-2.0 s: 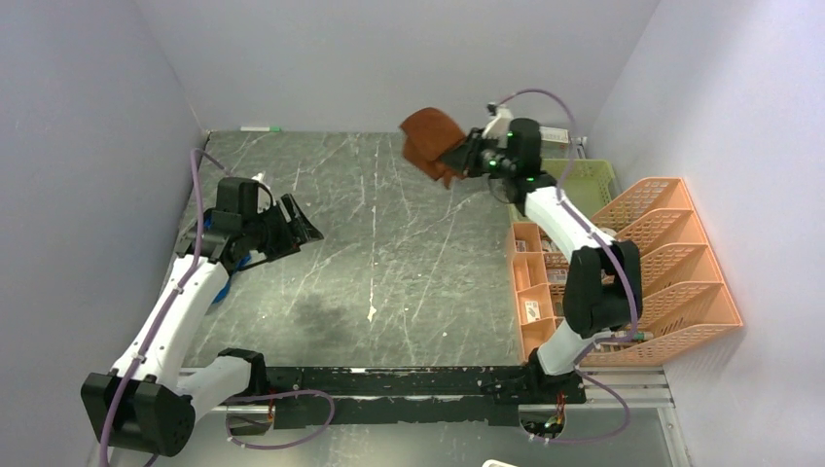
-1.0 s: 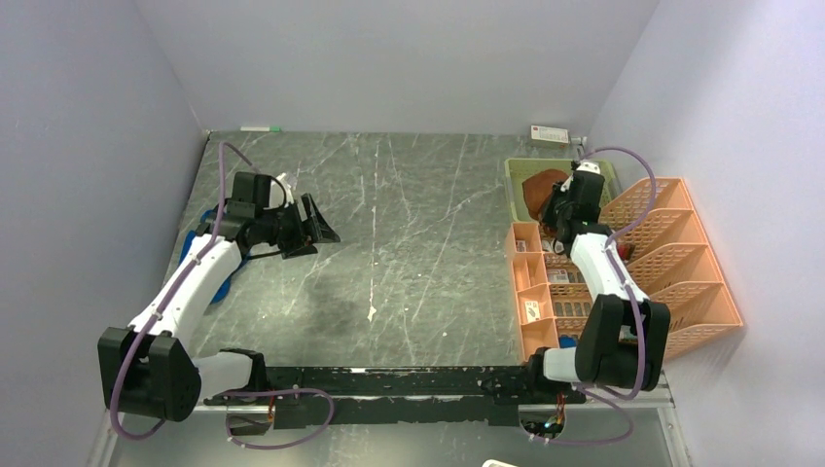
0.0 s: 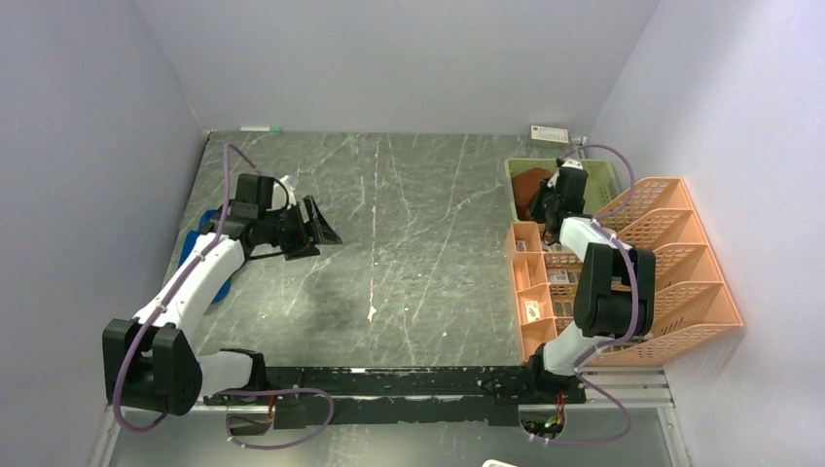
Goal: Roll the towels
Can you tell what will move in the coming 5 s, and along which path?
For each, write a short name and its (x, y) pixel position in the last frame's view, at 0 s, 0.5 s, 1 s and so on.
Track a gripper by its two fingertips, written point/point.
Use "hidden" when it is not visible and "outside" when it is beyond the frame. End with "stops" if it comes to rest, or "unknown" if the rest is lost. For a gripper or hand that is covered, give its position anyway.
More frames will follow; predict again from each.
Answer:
blue towel: (214, 257) (214, 257) (214, 257) (214, 257) (214, 257) (216, 257) (274, 209) (297, 232) stops
robot's left gripper: (320, 251)/(340, 240) (323, 253)/(342, 242) (325, 254)/(344, 242) (321, 254)/(340, 242) (219, 243)/(238, 219) (215, 277)/(221, 267) (307, 178)/(307, 178) (272, 219)/(304, 210) (305, 262)/(329, 261) (311, 259)/(333, 258) (307, 253)/(327, 255)
robot's right gripper: (533, 207)/(537, 208) (511, 192)/(528, 198) (515, 186)/(548, 193) (523, 178)/(549, 185) (509, 183)/(534, 190) (496, 138)/(529, 143) (488, 151)/(524, 154) (462, 163)/(499, 160) (396, 208)/(428, 193) (406, 230)/(437, 216) (408, 232)/(439, 218)

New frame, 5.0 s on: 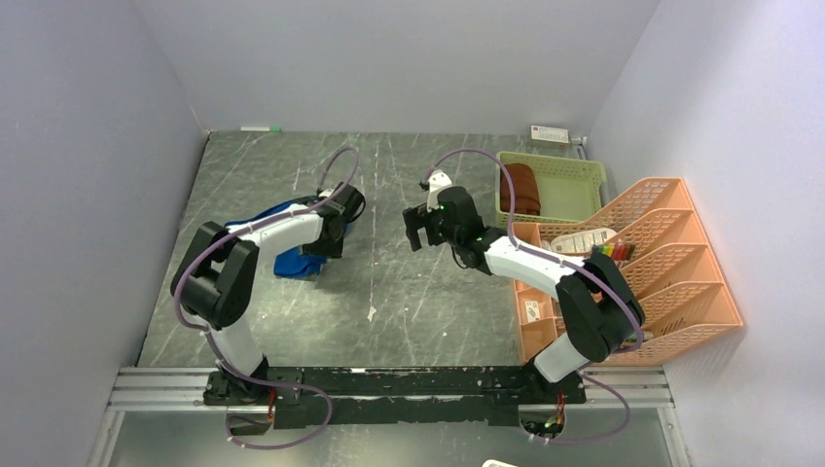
blue towel: (295, 233) (295, 235) (295, 235) (322, 210) (365, 191) (385, 230) (318, 251) (298, 264) (298, 269) (326, 221) (354, 209)
robot's left gripper: (307, 254)/(327, 255) (313, 252)/(324, 254) (319, 249)/(319, 249) (327, 196)/(327, 196) (449, 138)/(449, 138) (347, 138)/(347, 138) (231, 194)/(231, 194) (237, 203)/(237, 203) (230, 208)/(230, 208) (268, 162)/(268, 162) (263, 201)/(263, 201)
robot's right gripper: (408, 231)/(439, 217) (410, 233)/(441, 220) (412, 234)/(442, 220) (414, 234)/(444, 221) (443, 213)/(479, 207) (464, 210)/(501, 209) (434, 201)/(469, 195) (350, 220)/(372, 200) (358, 250)/(364, 244) (388, 188)/(389, 188) (417, 259)/(451, 240)

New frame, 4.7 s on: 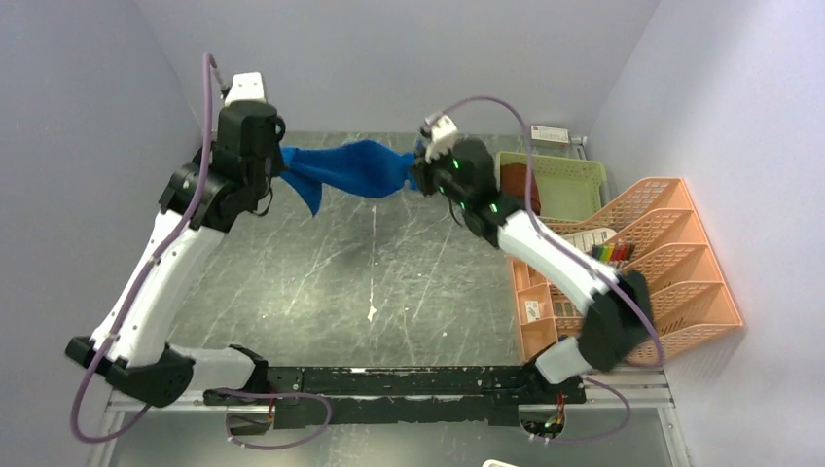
blue towel: (348, 172) (360, 242) (358, 244) (358, 244) (358, 244) (358, 244) (354, 191) (360, 231) (365, 275) (361, 249) (360, 235)
robot's left gripper: (266, 149)/(266, 149) (264, 210)/(264, 210) (256, 211)/(256, 211) (258, 214)/(258, 214) (260, 215)/(260, 215) (259, 215)/(259, 215) (218, 183)/(218, 183) (194, 210)/(194, 210) (230, 238)/(230, 238) (253, 211)/(253, 211) (229, 167)/(251, 149)
robot's right gripper: (407, 168)/(412, 166) (427, 220)/(465, 208) (411, 193)/(437, 185) (417, 208)/(434, 202) (417, 206)/(430, 201) (418, 201)/(419, 201) (471, 129)/(472, 129) (520, 174)/(521, 173) (482, 195)/(483, 195) (446, 170)/(447, 170) (442, 139)/(461, 137)

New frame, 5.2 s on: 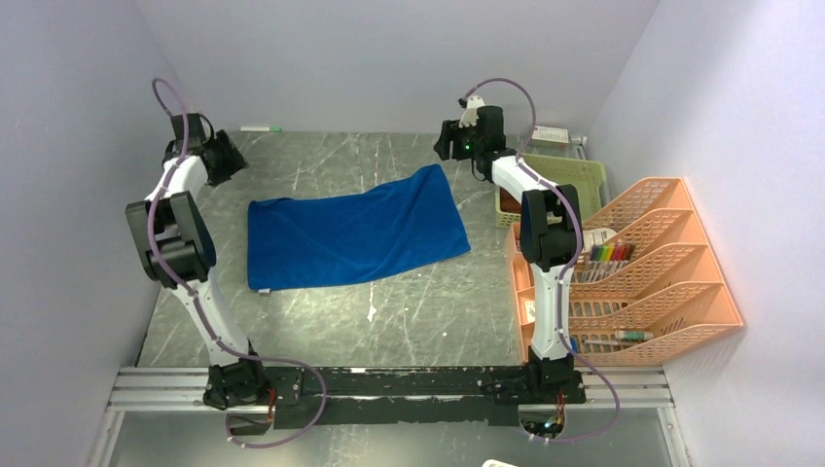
blue towel: (360, 236) (360, 236) (356, 231) (347, 218) (345, 214) stops
robot's left gripper: (234, 177)/(251, 165) (282, 207)/(282, 207) (279, 207)/(279, 207) (263, 185)/(263, 185) (260, 168)/(260, 168) (247, 168)/(247, 168) (234, 153)/(246, 148) (244, 166)/(258, 162) (253, 167)/(253, 167) (249, 157)/(249, 157) (248, 154)/(248, 154)
robot's right gripper: (435, 148)/(452, 145) (432, 174)/(443, 171) (430, 188)/(440, 186) (435, 199)/(444, 199) (435, 199)/(444, 199) (430, 195)/(449, 194) (448, 157)/(467, 156) (446, 167)/(465, 166) (445, 171)/(463, 171) (438, 168)/(456, 166) (435, 174)/(445, 171)

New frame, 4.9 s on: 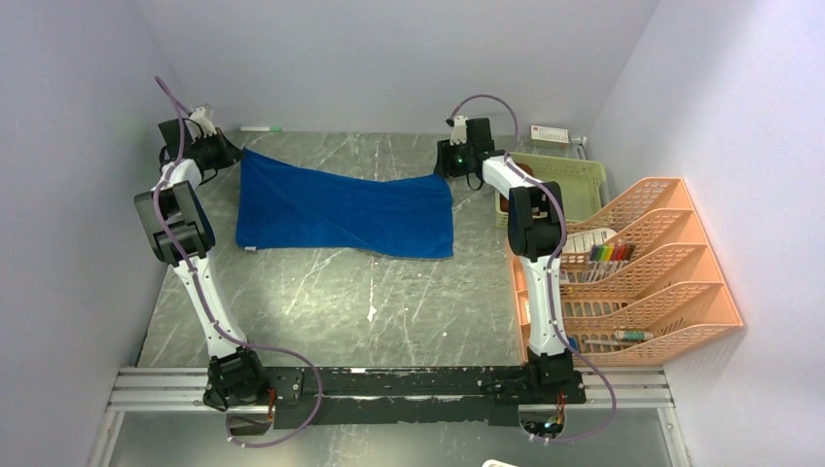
robot's left gripper: (248, 155)/(248, 155) (248, 154)/(248, 154) (244, 151)/(244, 151) (245, 156)/(245, 156) (243, 167)/(243, 167) (242, 179)/(242, 179) (231, 207)/(231, 207) (224, 215)/(224, 215) (196, 220)/(230, 211) (187, 159)/(213, 149) (226, 242)/(246, 223)
robot's right gripper: (434, 173)/(446, 171) (435, 177)/(438, 176) (452, 169)/(453, 169) (461, 146)/(462, 146) (462, 159)/(463, 159) (453, 188)/(454, 188) (462, 220)/(462, 220) (464, 228)/(465, 228) (457, 230)/(475, 229) (449, 208)/(471, 204) (442, 229)/(464, 227)

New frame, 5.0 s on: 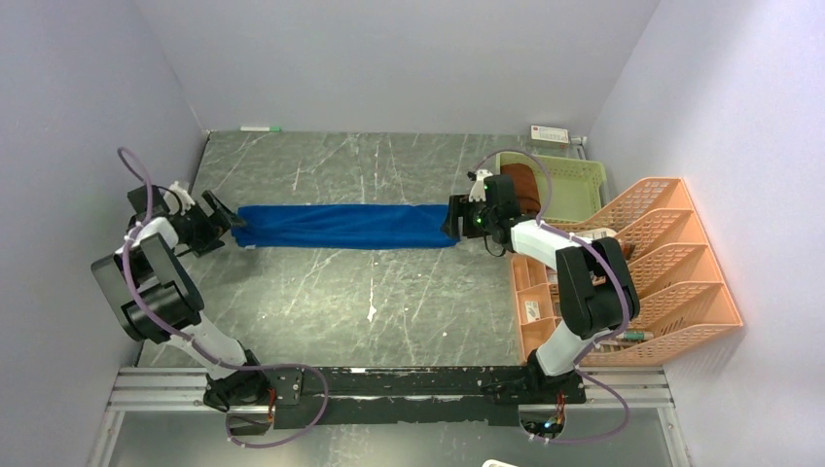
robot's left gripper: (225, 242)/(245, 223) (227, 235)/(244, 216) (234, 224)/(250, 212) (234, 224)/(251, 211) (253, 188)/(283, 184) (280, 222)/(307, 218) (280, 236)/(307, 232) (272, 231)/(299, 225) (276, 209)/(301, 202) (269, 209)/(292, 199) (266, 209)/(287, 198)
robot's right gripper: (442, 228)/(463, 226) (439, 223)/(460, 221) (441, 222)/(462, 220) (443, 222)/(463, 221) (395, 201)/(418, 194) (390, 223)/(413, 215) (396, 240)/(419, 231) (409, 240)/(433, 232) (434, 222)/(459, 218) (418, 211)/(440, 206) (426, 210)/(446, 210)

